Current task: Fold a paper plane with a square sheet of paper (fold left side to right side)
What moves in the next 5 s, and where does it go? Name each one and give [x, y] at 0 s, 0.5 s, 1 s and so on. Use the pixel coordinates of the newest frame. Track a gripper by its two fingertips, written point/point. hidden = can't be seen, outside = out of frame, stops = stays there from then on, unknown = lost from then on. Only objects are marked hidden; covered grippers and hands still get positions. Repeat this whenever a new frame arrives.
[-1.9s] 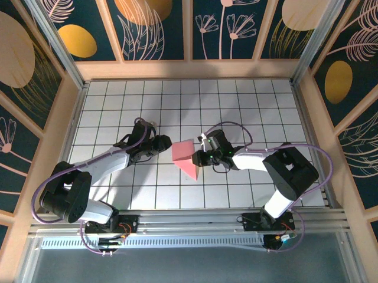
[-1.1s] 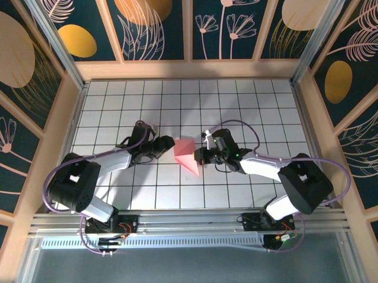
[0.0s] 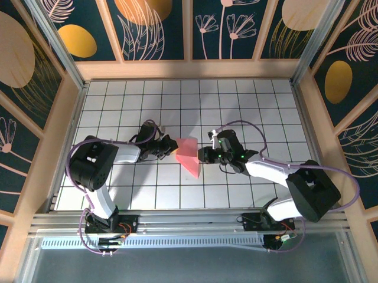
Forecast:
robot's left gripper: [178, 147]/[178, 147] [179, 143]/[179, 143] [179, 144]/[179, 144] [179, 144]/[179, 144] [179, 144]/[179, 144] [174, 144]/[177, 140] [154, 139]/[160, 134] [157, 152]/[162, 148] [158, 154]/[163, 150] [161, 155]/[165, 152] [171, 162]/[176, 158]
robot's right gripper: [198, 154]/[201, 154] [191, 160]/[196, 159] [188, 172]/[194, 170] [191, 170]/[196, 168] [192, 168]/[195, 167] [194, 168]/[194, 168] [192, 169]/[192, 169] [191, 170]/[191, 170] [188, 172]/[188, 172] [186, 173]/[186, 173] [189, 174]/[189, 174]

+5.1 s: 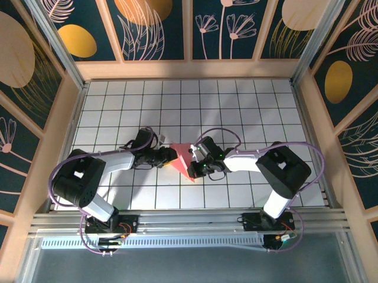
robot's right gripper: [189, 174]/[189, 174] [189, 174]/[189, 174] [189, 174]/[189, 174] [188, 175]/[189, 174] [186, 164]/[192, 164] [187, 161]/[192, 162] [184, 162]/[187, 163] [186, 163]/[186, 163] [189, 163]/[189, 163] stops

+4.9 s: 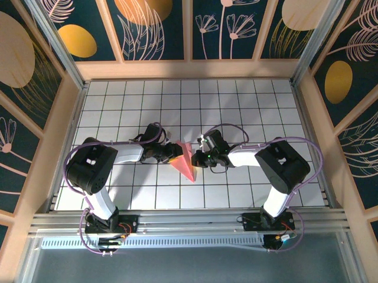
robot's left gripper: [177, 158]/[182, 154] [177, 158]/[182, 154] [177, 158]/[182, 154] [176, 157]/[183, 154] [176, 149]/[181, 146] [185, 157]/[185, 156] stops
robot's right gripper: [192, 163]/[192, 163] [192, 163]/[192, 163] [192, 163]/[192, 163] [192, 164]/[192, 164] [192, 163]/[192, 163] [192, 163]/[192, 163] [192, 163]/[192, 163] [191, 163]/[192, 163] [191, 162]/[192, 162] [193, 154]/[194, 154] [187, 171]/[187, 171]

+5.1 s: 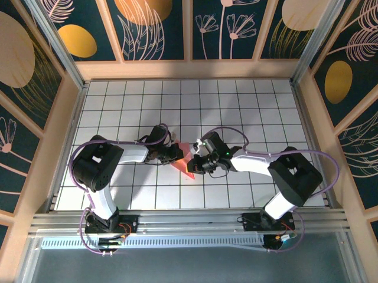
robot's right gripper: [187, 171]/[187, 171] [189, 176]/[189, 176] [189, 177]/[189, 177] [189, 177]/[189, 177] [190, 177]/[190, 177] [190, 177]/[190, 178] [190, 178]/[190, 178] [190, 179]/[190, 179] [196, 187]/[196, 187] [191, 175]/[191, 175] [188, 172]/[188, 172]

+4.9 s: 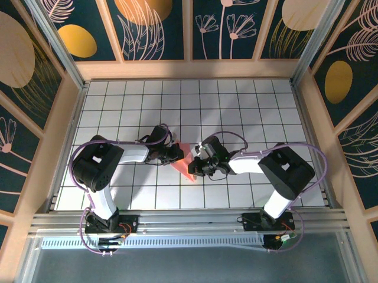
robot's left gripper: [183, 158]/[183, 158] [183, 158]/[183, 158] [181, 155]/[182, 155] [181, 159]/[181, 159] [188, 164]/[188, 164] [189, 162]/[189, 162] [189, 162]/[189, 162] [184, 156]/[184, 156] [171, 140]/[171, 140] [170, 137]/[170, 137] [185, 155]/[185, 155]

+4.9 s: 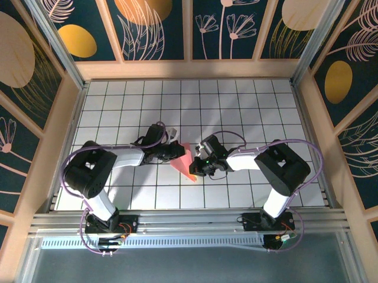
pink folded paper: [182, 159] [182, 159] [182, 159] [182, 159] [182, 159] [182, 159] [182, 159] [182, 158] [182, 158] [189, 144] [188, 131]
robot's left gripper: [185, 153]/[185, 153] [184, 156]/[184, 156] [184, 156]/[184, 156] [184, 156]/[184, 156] [184, 156]/[184, 156] [184, 156]/[184, 156] [184, 155]/[184, 155] [180, 138]/[185, 136] [164, 143]/[171, 141] [156, 137]/[166, 132] [169, 124]/[173, 122]
robot's right gripper: [190, 174]/[190, 174] [190, 174]/[190, 174] [183, 165]/[183, 165] [185, 167]/[185, 167] [186, 172]/[187, 172] [191, 178]/[191, 178] [198, 183]/[198, 183] [194, 161]/[199, 162] [185, 154]/[190, 154] [192, 146]/[192, 146] [195, 127]/[195, 127]

